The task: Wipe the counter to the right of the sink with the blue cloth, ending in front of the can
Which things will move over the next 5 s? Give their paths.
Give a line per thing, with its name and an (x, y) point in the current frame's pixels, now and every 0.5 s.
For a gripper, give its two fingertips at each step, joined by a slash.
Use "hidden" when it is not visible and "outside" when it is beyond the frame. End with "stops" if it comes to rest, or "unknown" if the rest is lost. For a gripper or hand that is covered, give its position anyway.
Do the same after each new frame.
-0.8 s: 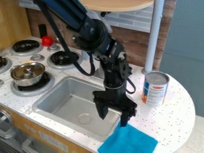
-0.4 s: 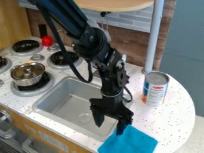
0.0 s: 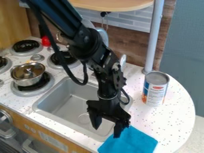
blue cloth: (129, 146) (130, 145) (132, 144) (137, 141) (150, 132) (154, 129) (137, 141) (131, 146) stops
black robot gripper: (96, 129)/(116, 138) (118, 137)/(138, 146) (133, 141)/(152, 152) (138, 139)/(157, 150) (151, 128)/(170, 138) (154, 125)/(173, 134) (138, 138)/(158, 148) (133, 141)/(152, 151) (134, 137)/(153, 147) (137, 132)/(156, 142) (139, 122)/(159, 131)

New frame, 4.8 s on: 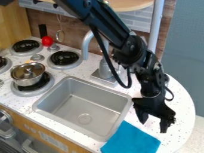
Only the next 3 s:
blue cloth: (131, 145) (131, 145) (131, 145) (133, 144) (146, 136) (160, 128) (159, 130)
black robot gripper: (143, 124)/(163, 133) (133, 120)/(153, 129) (123, 123)/(143, 134) (120, 134)/(138, 148) (134, 128)/(150, 142) (147, 120)/(164, 131) (146, 122)/(164, 133)

